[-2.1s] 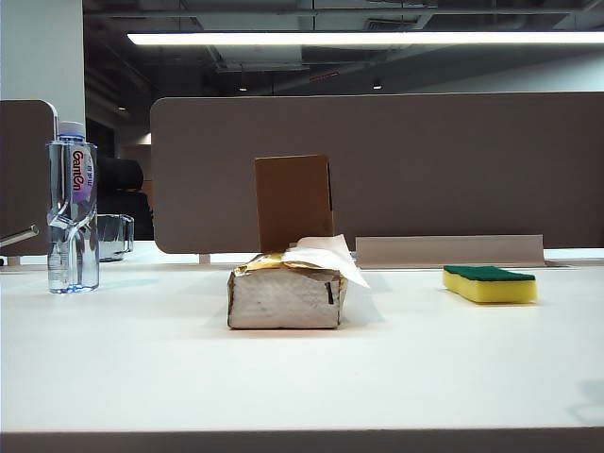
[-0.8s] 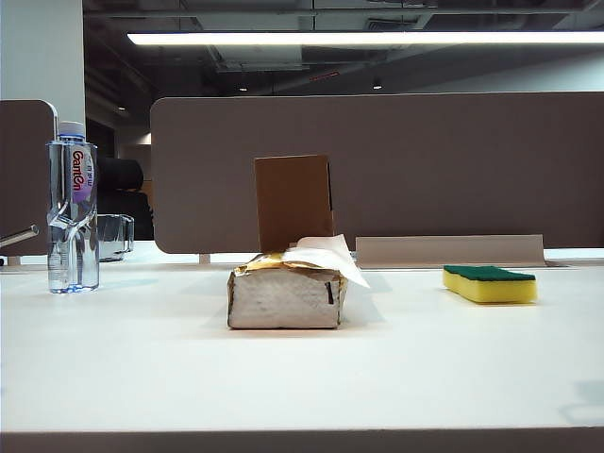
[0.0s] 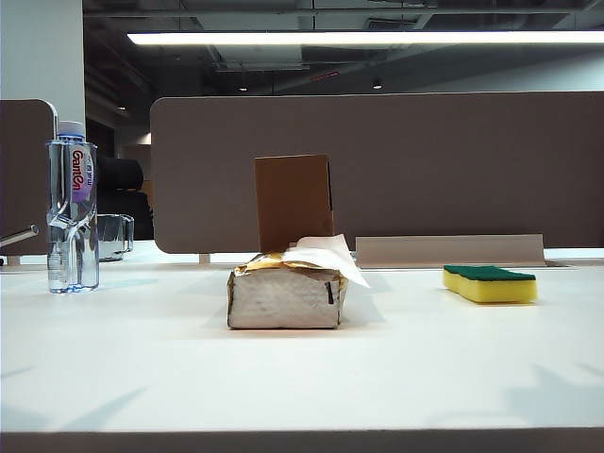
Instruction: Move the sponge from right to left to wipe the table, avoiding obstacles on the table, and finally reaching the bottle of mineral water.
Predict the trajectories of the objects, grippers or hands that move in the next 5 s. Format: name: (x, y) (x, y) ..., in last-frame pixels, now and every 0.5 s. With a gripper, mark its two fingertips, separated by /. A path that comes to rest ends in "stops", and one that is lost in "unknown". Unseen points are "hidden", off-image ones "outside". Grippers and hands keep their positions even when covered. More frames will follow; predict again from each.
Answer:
yellow and green sponge: (490, 284) (490, 284) (490, 284) (490, 284) (490, 284) (489, 284) (486, 282) (488, 281) (485, 283) (482, 288) (501, 301)
right gripper: outside outside (542, 73)/(598, 108) (525, 169)/(584, 199) (497, 224)/(550, 249) (476, 265)/(527, 283) (477, 272)/(517, 290) (493, 275)/(501, 283) (487, 275)/(495, 285) (484, 281)/(494, 291) (507, 292)/(518, 304)

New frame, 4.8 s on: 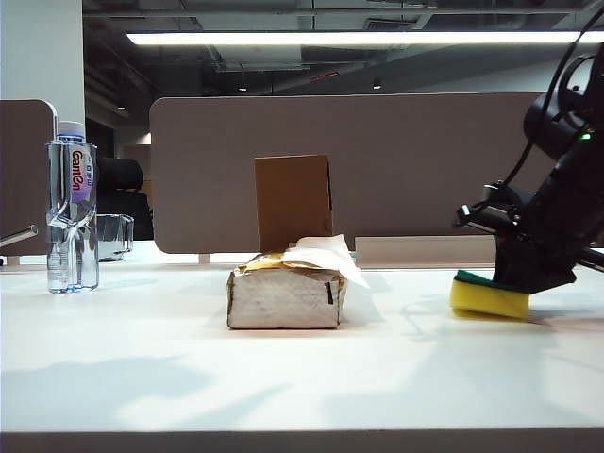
yellow and green sponge: (489, 294) (523, 312) (576, 336) (576, 350) (515, 358) (392, 353) (277, 351) (236, 352) (221, 354) (228, 354) (234, 354)
right gripper: (494, 286)/(504, 297) (531, 302)/(543, 315) outside outside (520, 344)/(537, 360) (406, 340)/(420, 356) (301, 339)/(314, 355) (263, 338)/(282, 357) (243, 336)/(274, 360) (256, 330)/(301, 355) (265, 288)/(320, 319)

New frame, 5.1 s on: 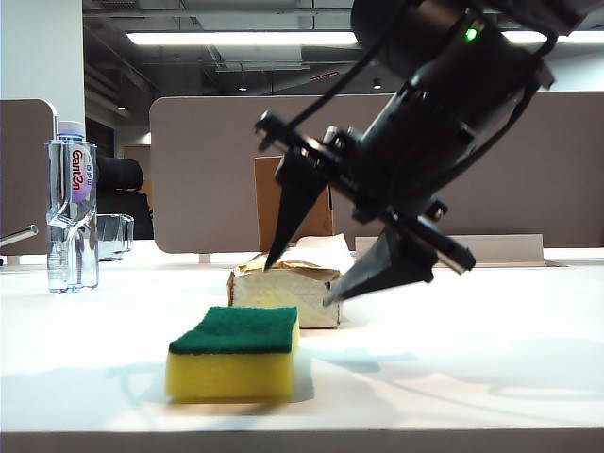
yellow and green sponge: (234, 354) (234, 354) (234, 354) (234, 354) (234, 354) (234, 354) (235, 354) (236, 354) (236, 354) (206, 347) (104, 340)
right gripper: (264, 271)/(323, 304) (362, 179)/(410, 206) (523, 105)/(574, 126) outside outside outside outside outside outside outside outside
left gripper: outside outside outside outside (165, 176)/(117, 251) (209, 234)/(161, 297) (263, 304)/(214, 351) (249, 324)/(220, 353) (235, 343)/(224, 355) (198, 334)/(188, 348) (104, 327)/(92, 341)

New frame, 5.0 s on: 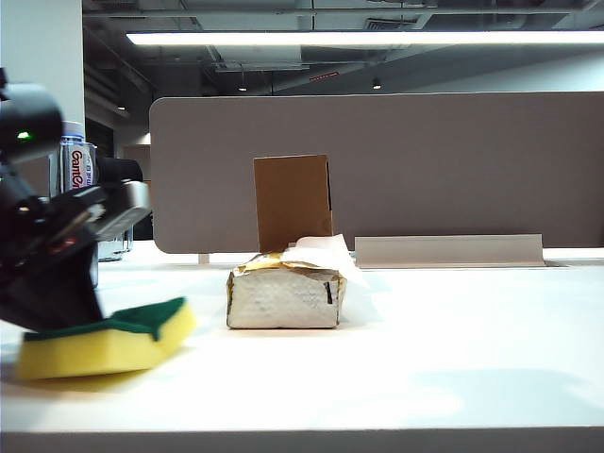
yellow and green sponge: (108, 341) (5, 323) hidden hidden (5, 302) (13, 292) (19, 287) (25, 292) (35, 292) (39, 293) (41, 293)
left gripper: (104, 327)/(92, 341) outside outside outside outside (9, 280)/(3, 288) (15, 279)/(5, 289) (22, 282)/(7, 292) (39, 278)/(2, 295) (38, 251)/(0, 271) (38, 191)/(0, 214)

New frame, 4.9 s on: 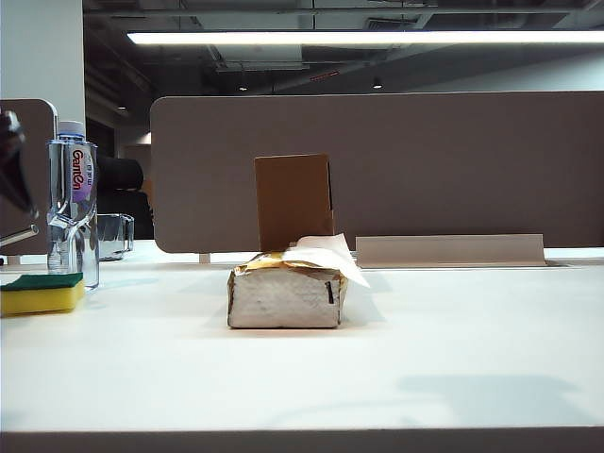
left gripper: (36, 216)/(0, 240) (45, 128)/(0, 149) (92, 58)/(52, 81) outside outside outside outside outside outside outside outside

